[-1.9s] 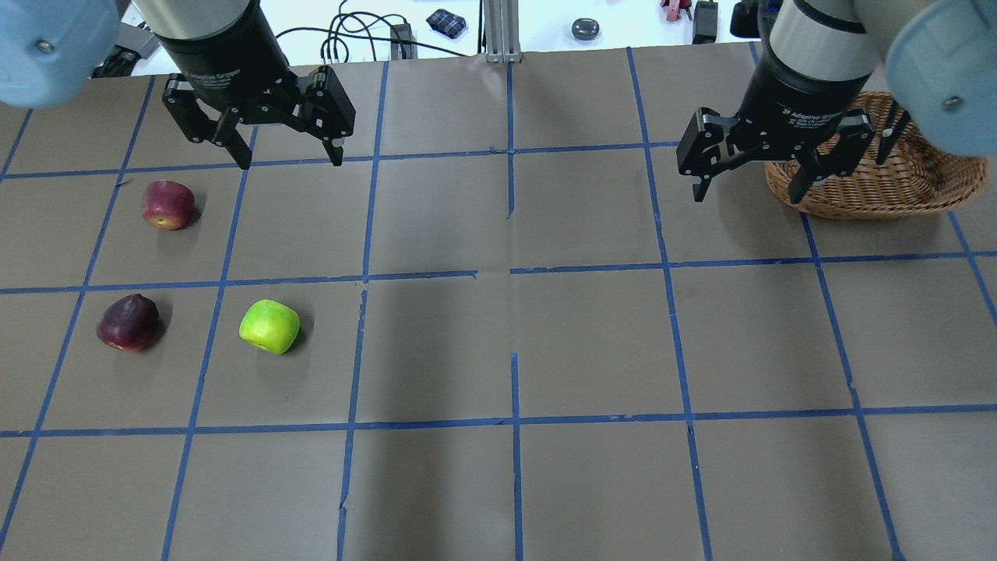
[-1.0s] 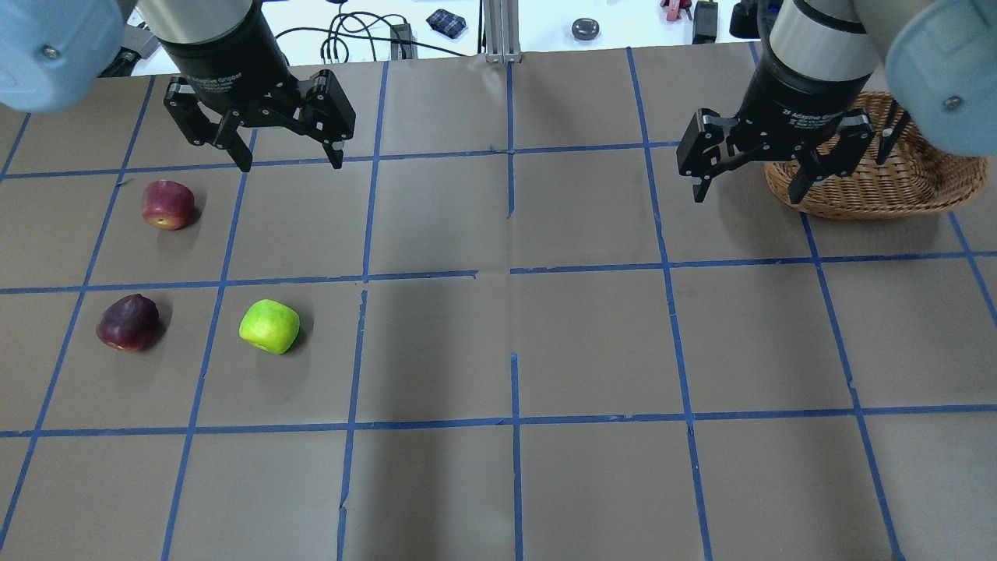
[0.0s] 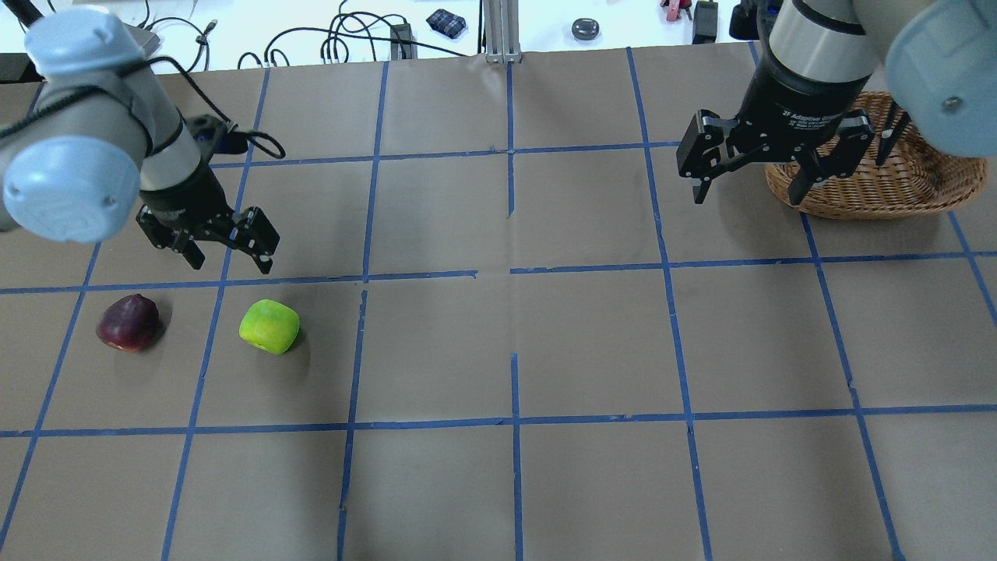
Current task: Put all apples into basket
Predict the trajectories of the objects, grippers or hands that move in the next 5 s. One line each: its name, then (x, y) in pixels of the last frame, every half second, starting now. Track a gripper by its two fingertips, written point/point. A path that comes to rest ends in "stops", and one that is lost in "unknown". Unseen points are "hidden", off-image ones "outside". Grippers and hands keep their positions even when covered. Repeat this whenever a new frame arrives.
green apple: (269, 326) (270, 324) (271, 321) (311, 283) (437, 251) (497, 262) (511, 265) stops
robot's left gripper: (208, 277)/(269, 282) (233, 316)/(288, 320) (244, 320)/(293, 323) (282, 281)/(331, 276) (415, 250)/(465, 239) (479, 262)/(526, 249) (482, 262)/(535, 250) (421, 236)/(480, 227) (247, 232)/(309, 234) (108, 262)/(165, 272) (82, 295)/(135, 306)
robot's right gripper: (701, 197)/(788, 198) (700, 197)/(788, 198) (701, 197)/(788, 199) (701, 195)/(788, 196) (704, 191)/(791, 193) (700, 195)/(784, 197) (682, 182)/(761, 184) (663, 172)/(736, 174) (589, 185)/(654, 184) (509, 219)/(567, 219) (496, 241)/(551, 242)

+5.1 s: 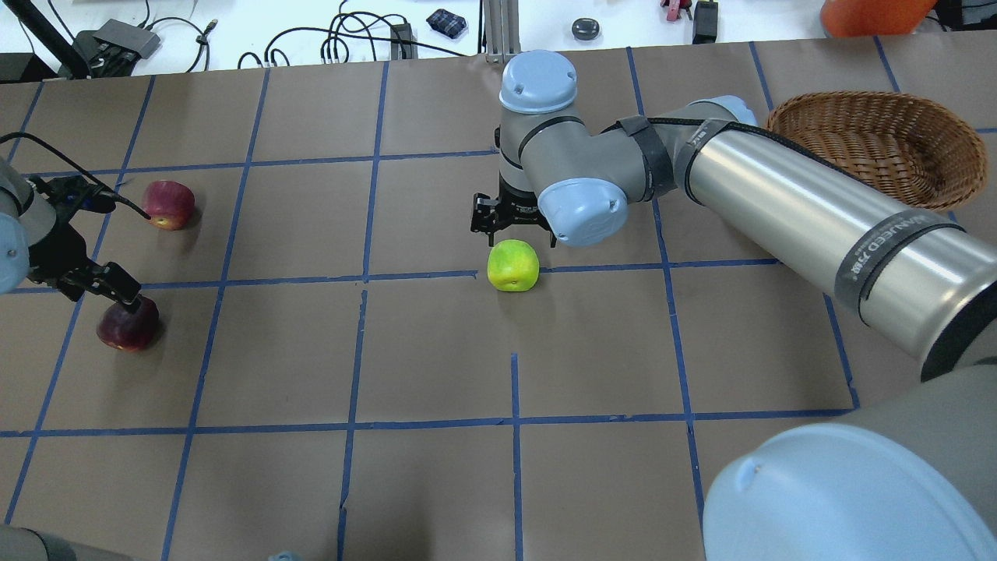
green apple: (513, 265) (513, 265) (512, 266) (509, 259) (623, 192) (793, 145) (910, 136) (944, 145) (938, 159) stops
dark purple apple: (129, 323) (129, 323) (129, 324) (131, 322) (172, 295) (283, 265) (414, 256) (489, 260) (505, 262) stops
robot's left gripper: (82, 297)/(135, 308) (98, 312)/(149, 321) (108, 318)/(157, 327) (114, 319)/(159, 326) (140, 295)/(181, 303) (257, 259)/(303, 260) (405, 255)/(450, 247) (477, 269)/(520, 258) (474, 259)/(528, 247) (388, 223)/(445, 212) (220, 211)/(278, 213)
robot's right gripper: (495, 242)/(551, 244) (491, 254)/(545, 256) (487, 267)/(541, 268) (486, 264)/(533, 266) (578, 183)/(628, 194) (775, 138)/(829, 143) (892, 138)/(949, 132) (914, 150)/(967, 142) (904, 161)/(958, 153) (910, 155)/(970, 144) (850, 138)/(910, 121)

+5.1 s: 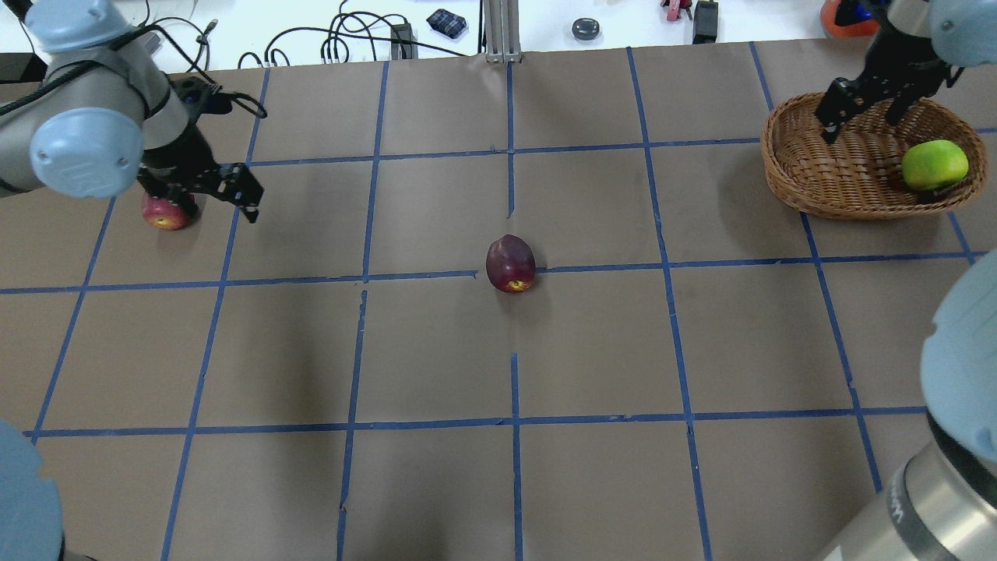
dark purple apple: (509, 265) (509, 265) (509, 265) (509, 265) (509, 265) (513, 266) (516, 259) (667, 197) (812, 138) (853, 136) (886, 136)
red apple: (168, 204) (168, 204) (168, 204) (168, 204) (168, 204) (182, 200) (230, 190) (345, 209) (454, 228) (486, 259) (513, 285)
robot's left gripper: (203, 213)/(260, 216) (132, 211)/(185, 219) (126, 196)/(176, 204) (140, 208)/(187, 215) (145, 206)/(188, 213) (163, 204)/(198, 209) (211, 196)/(249, 196) (308, 198)/(351, 191) (434, 234)/(480, 226) (490, 277)/(534, 269) (485, 280)/(540, 270)
robot's right gripper: (833, 138)/(892, 121) (657, 157)/(714, 142) (525, 201)/(582, 192) (488, 233)/(544, 229) (488, 255)/(542, 254) (488, 266)/(542, 266) (492, 261)/(539, 263) (588, 190)/(636, 195) (784, 138)/(837, 136) (862, 127)/(914, 119) (859, 142)/(909, 137)

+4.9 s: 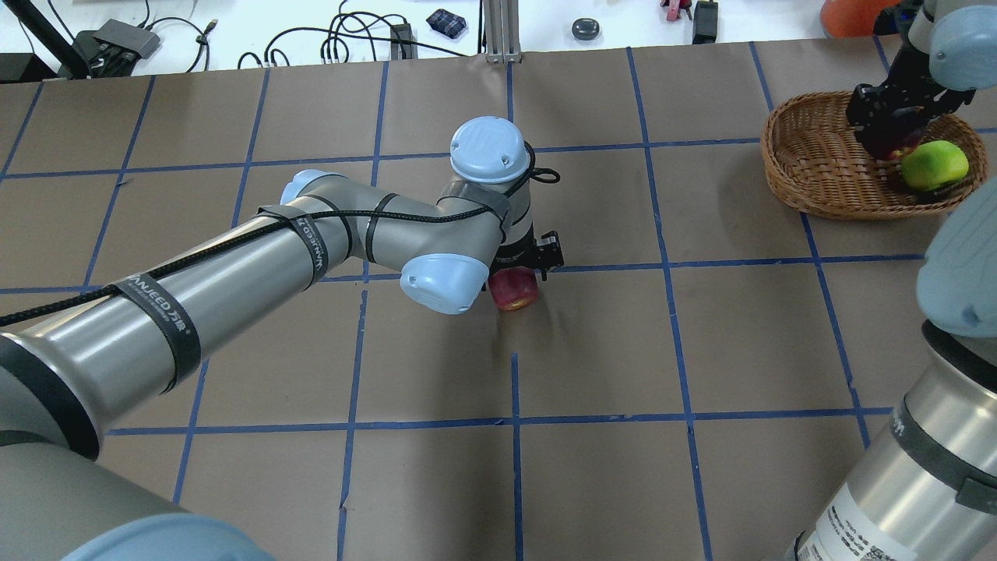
red apple: (513, 285) (513, 284) (513, 284) (513, 284) (513, 284) (513, 284) (513, 284) (513, 284) (514, 285) (516, 277) (588, 201)
robot's left gripper: (486, 282)/(541, 273) (462, 266)/(522, 256) (383, 260)/(456, 254) (300, 225)/(380, 223) (220, 197)/(298, 194) (214, 206)/(292, 200) (219, 211)/(298, 203) (217, 212)/(296, 203) stops
robot's right gripper: (861, 140)/(912, 134) (851, 151)/(901, 148) (852, 145)/(913, 139) (790, 129)/(854, 120) (610, 160)/(669, 147) (511, 214)/(566, 197) (490, 256)/(541, 242) (484, 274)/(535, 259) (490, 293)/(539, 279) (499, 273)/(540, 261) (602, 164)/(648, 160)

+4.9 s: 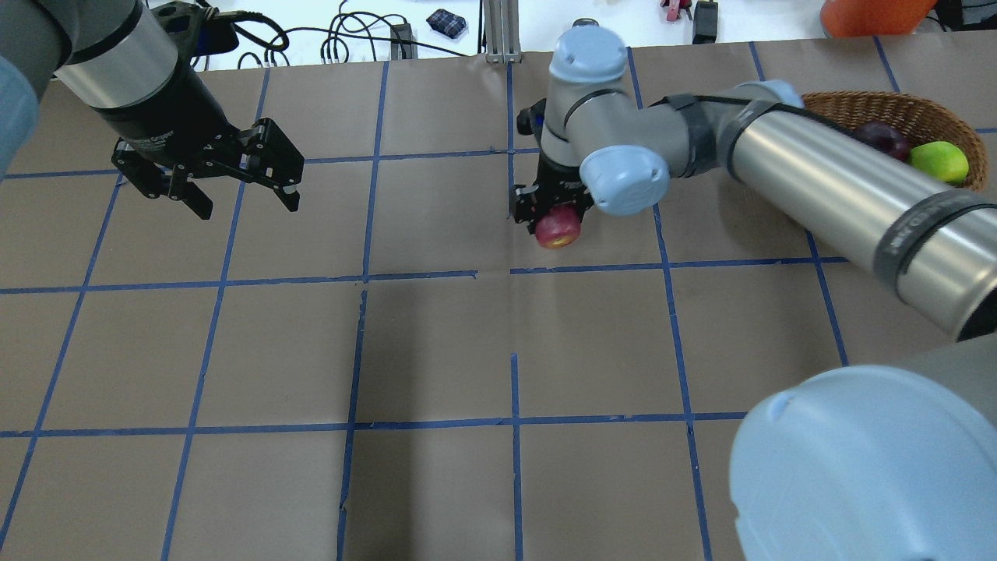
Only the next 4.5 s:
red apple: (556, 224) (730, 107) (810, 108) (826, 128) (834, 132) (832, 123) stops
robot's left gripper: (212, 211)/(292, 203) (191, 206)/(273, 199) (187, 208)/(269, 202) (179, 189)/(262, 183) (167, 180)/(253, 173) (171, 184)/(256, 178) (150, 188)/(239, 184) (161, 179)/(246, 175) (210, 184)/(289, 177) (227, 194)/(308, 192)
robot's right gripper: (578, 184)/(623, 178) (708, 103)/(758, 97) (804, 113)/(850, 104) (811, 135)/(855, 129) (810, 136)/(865, 130) (801, 114)/(865, 109) (732, 145)/(803, 144) (694, 192)/(775, 192) (702, 200)/(787, 200) (704, 200)/(788, 199)

